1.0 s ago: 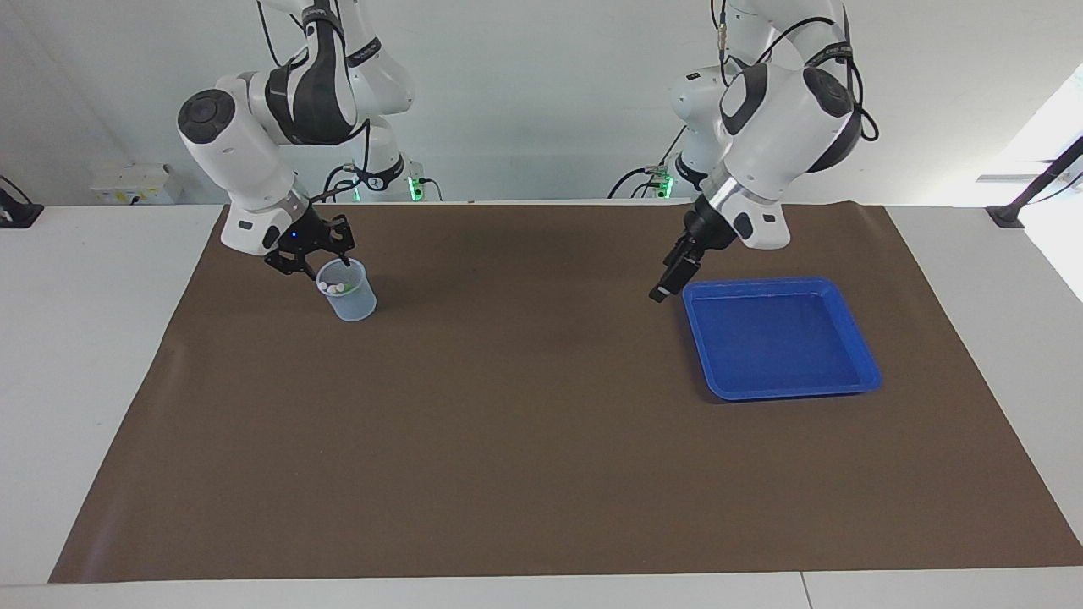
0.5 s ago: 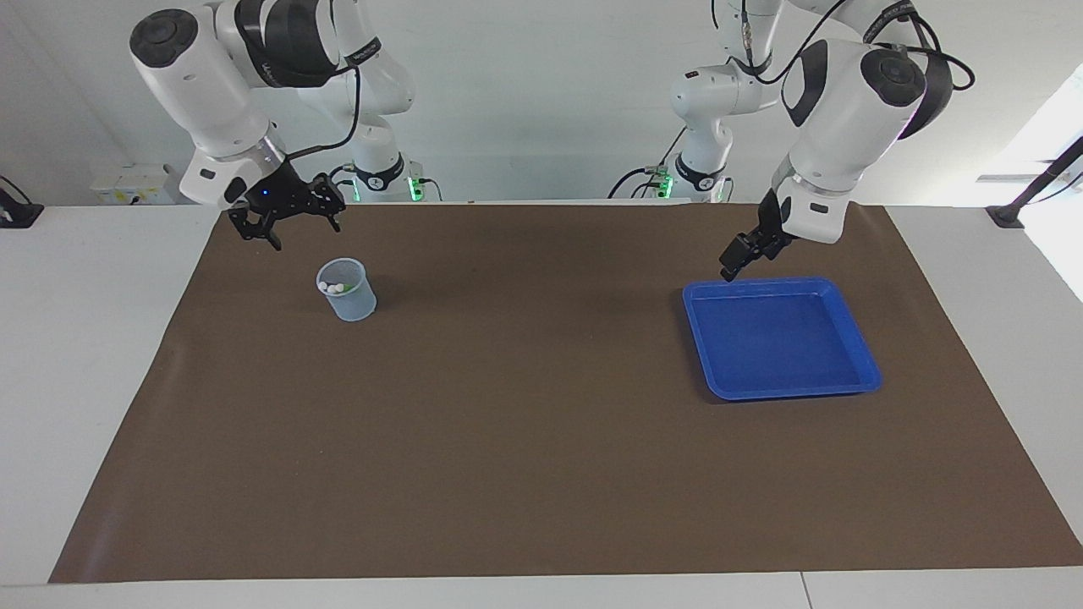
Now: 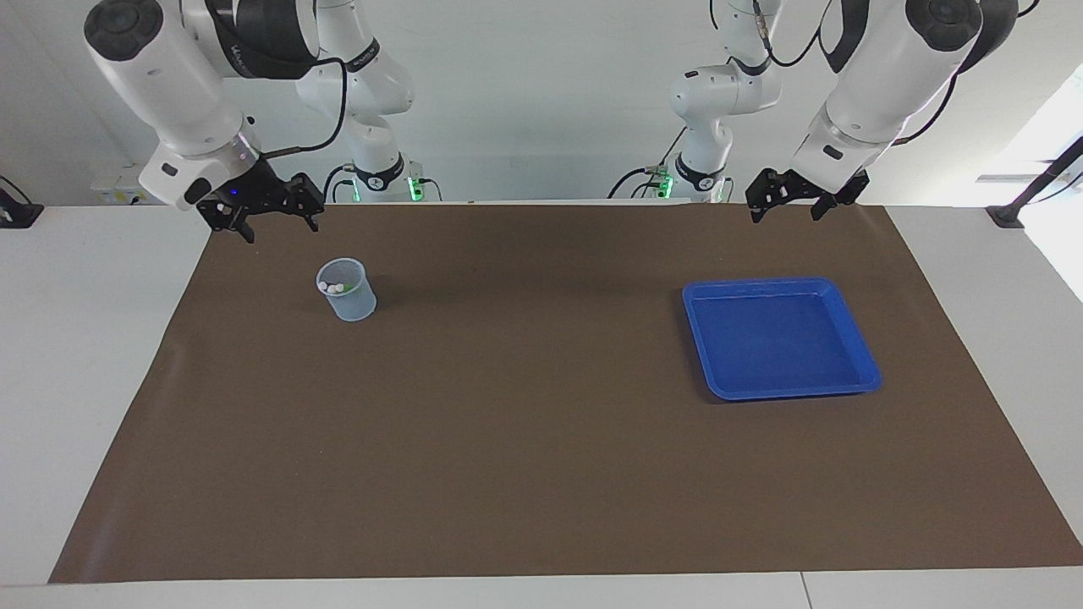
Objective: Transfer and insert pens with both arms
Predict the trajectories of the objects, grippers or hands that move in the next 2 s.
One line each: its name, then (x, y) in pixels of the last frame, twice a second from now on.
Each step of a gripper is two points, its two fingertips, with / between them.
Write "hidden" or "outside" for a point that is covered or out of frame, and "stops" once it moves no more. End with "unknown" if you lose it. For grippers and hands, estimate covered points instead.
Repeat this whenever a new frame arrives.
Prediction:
robot's right gripper: (253, 236)/(313, 226) (233, 250)/(293, 242) (226, 237)/(289, 230) stops

